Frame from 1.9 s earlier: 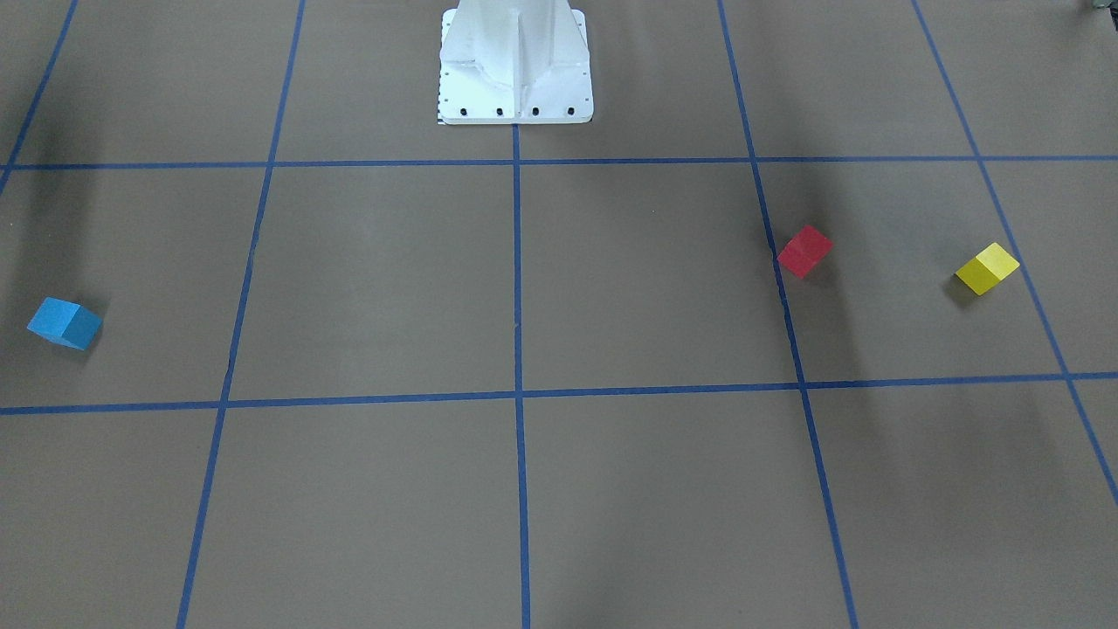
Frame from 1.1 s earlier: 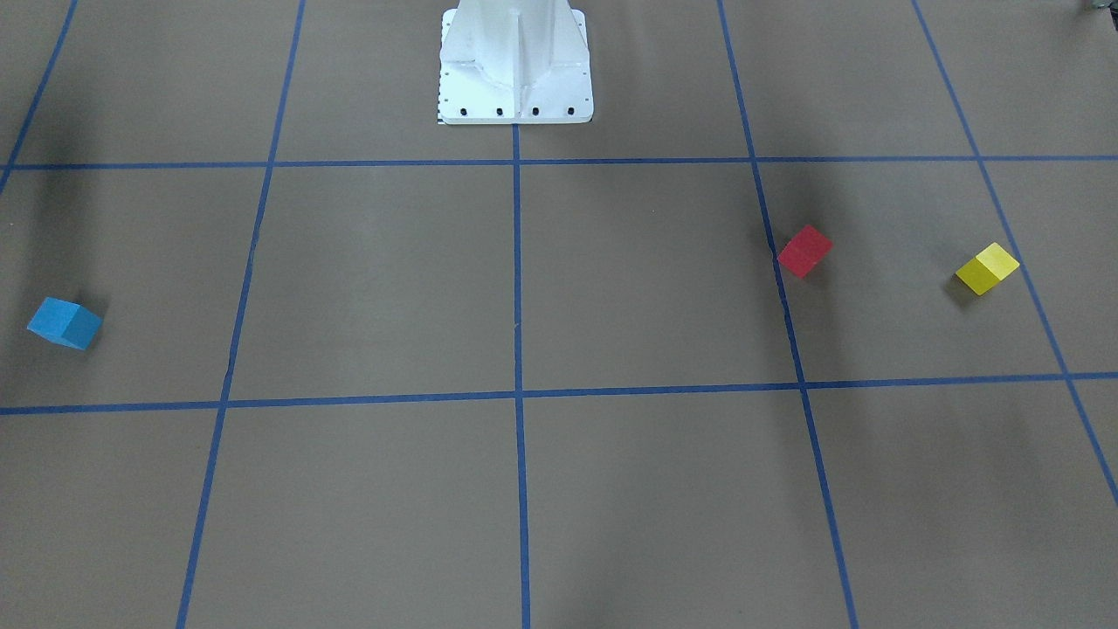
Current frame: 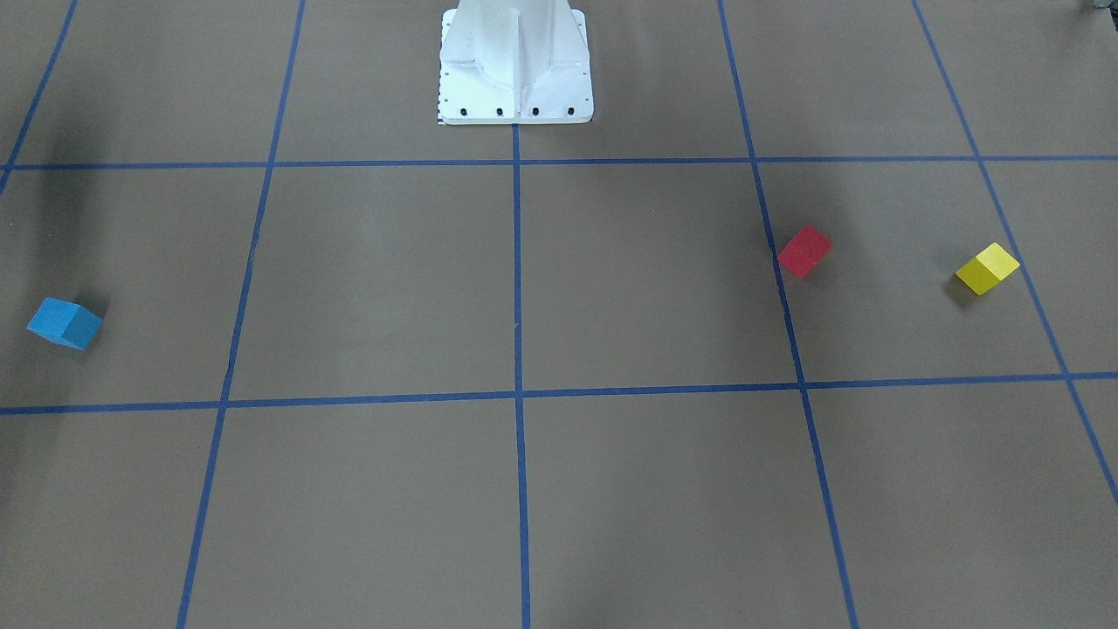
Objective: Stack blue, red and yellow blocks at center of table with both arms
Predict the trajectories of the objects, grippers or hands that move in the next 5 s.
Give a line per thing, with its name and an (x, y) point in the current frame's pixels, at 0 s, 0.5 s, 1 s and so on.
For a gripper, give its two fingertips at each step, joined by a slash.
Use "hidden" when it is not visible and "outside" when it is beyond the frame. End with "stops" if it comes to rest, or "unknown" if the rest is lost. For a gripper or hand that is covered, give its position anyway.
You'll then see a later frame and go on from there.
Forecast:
blue block: (65, 323) (65, 323) (65, 323) (76, 326) (98, 332) (121, 338) (247, 339) (392, 339) (445, 335) (498, 331) (515, 331)
robot's right gripper: outside (32, 292)/outside (84, 312)/(14, 305) (85, 333)/(16, 324) (90, 334)/(42, 328) (133, 338)/(92, 337) (262, 354)/(219, 357) (423, 340)/(383, 345) (517, 333)/(480, 337) (538, 330)/(503, 333) (537, 338)/(496, 339)

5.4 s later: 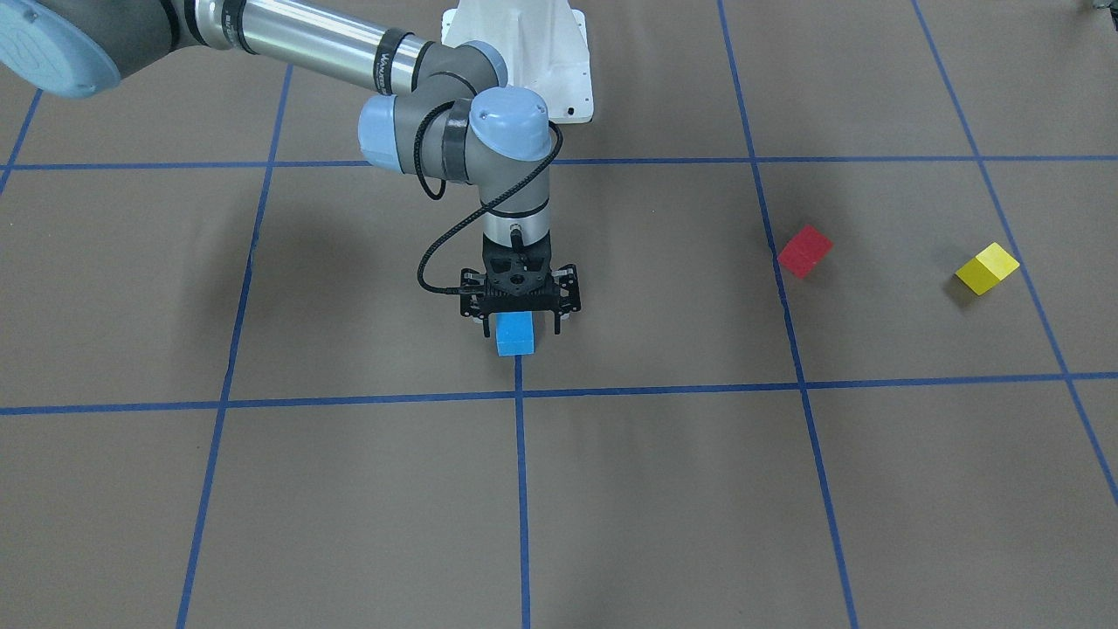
red block: (805, 250) (805, 250) (805, 250) (805, 250) (805, 250) (805, 250) (804, 251) (799, 253) (761, 261) (723, 270) (631, 283)
robot's left gripper: outside outside (1090, 326)/(1013, 300) (876, 320)/(816, 290) (827, 266)/(775, 232) (835, 261)/(785, 230) (829, 270)/(780, 239) (810, 268)/(783, 250) (799, 270)/(767, 253) (740, 282)/(703, 274) (653, 291)/(612, 287)
robot's right gripper: (554, 333)/(490, 336) (497, 370)/(423, 379) (321, 391)/(238, 411) (118, 373)/(28, 405) (13, 356)/outside (8, 356)/outside (5, 354)/outside (4, 354)/outside outside outside outside

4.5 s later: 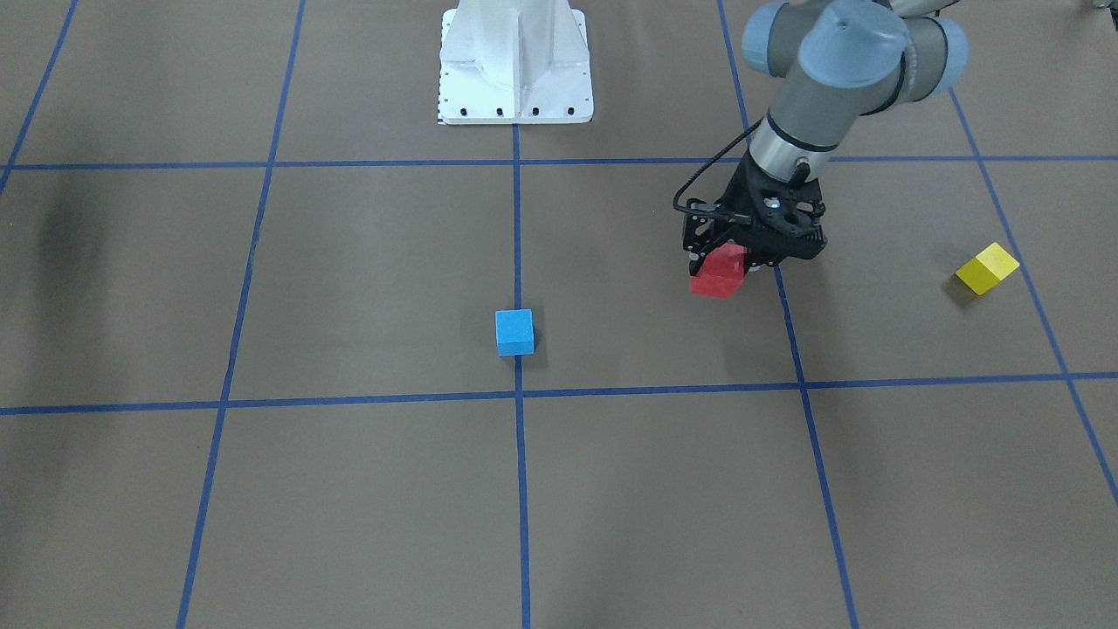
red block: (720, 271) (624, 285) (554, 296) (533, 303) (515, 310) stops
robot's left gripper: (733, 282)/(696, 275) (644, 293)/(603, 290) (558, 302)/(517, 301) (536, 312)/(498, 312) (536, 317)/(498, 318) stops

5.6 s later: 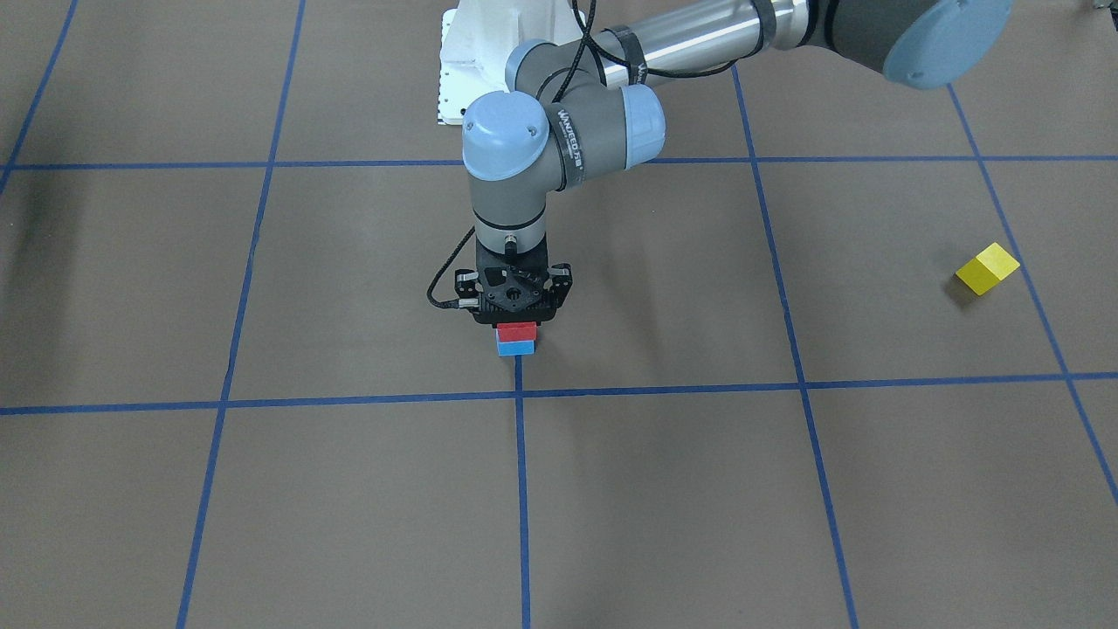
yellow block: (987, 269) (987, 269) (987, 269) (987, 269) (987, 269) (987, 269) (987, 269) (987, 269) (987, 269) (987, 269) (945, 286)
robot's left gripper: (535, 325)/(498, 327) (543, 328)/(486, 330) (546, 323)/(479, 322) (662, 307)/(591, 296) (904, 300)/(831, 278) (1042, 276)/(976, 246) (1045, 277)/(986, 248) (1031, 274)/(976, 242) (1027, 288)/(973, 256) (1012, 289)/(961, 257) (994, 286)/(956, 262)

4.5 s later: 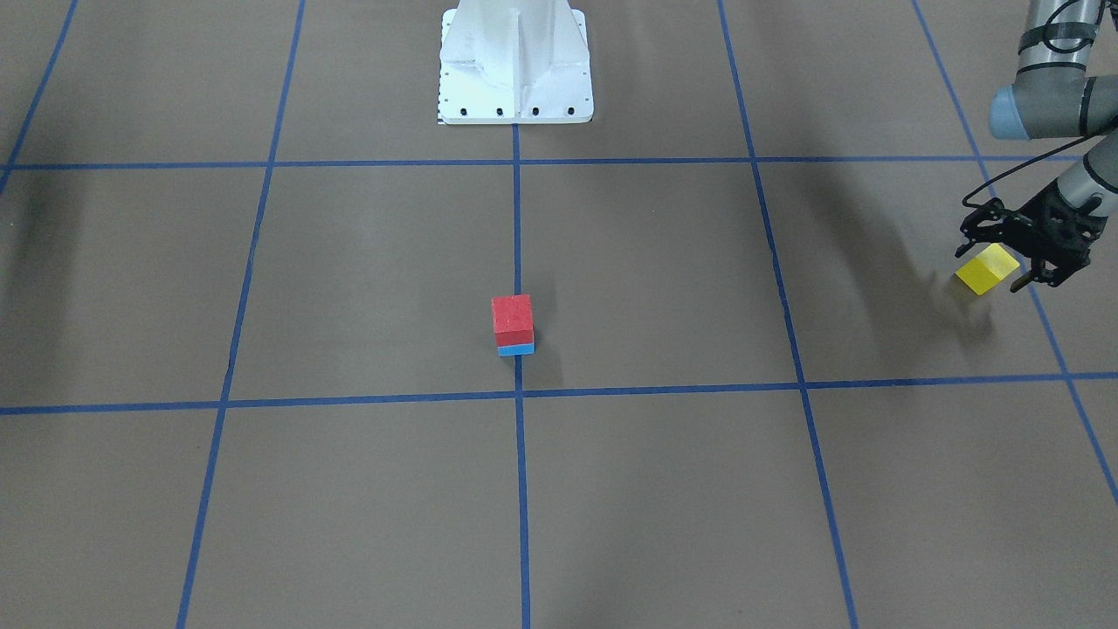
yellow block: (987, 269) (941, 288) (895, 306) (849, 324) (687, 312) (529, 299) hidden hidden hidden hidden hidden
robot's left gripper: (1011, 289)/(960, 257) (991, 285)/(956, 263) (945, 295)/(915, 276) (866, 341)/(831, 327) (705, 319)/(666, 315) (547, 313)/(506, 314) (523, 315)/(482, 317) (531, 318)/(491, 319) stops

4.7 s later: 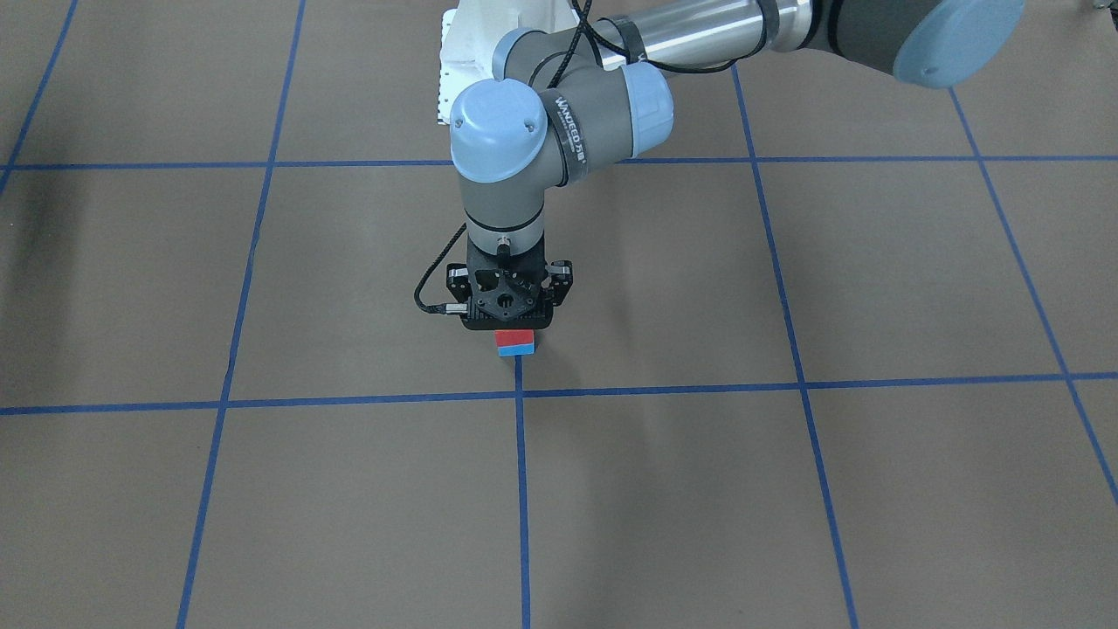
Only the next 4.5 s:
robot's left gripper: (533, 320)/(494, 321) (540, 321)/(492, 321) (541, 307)/(470, 306) (616, 262)/(542, 254) (870, 252)/(792, 231) outside/(1042, 206) outside outside outside outside

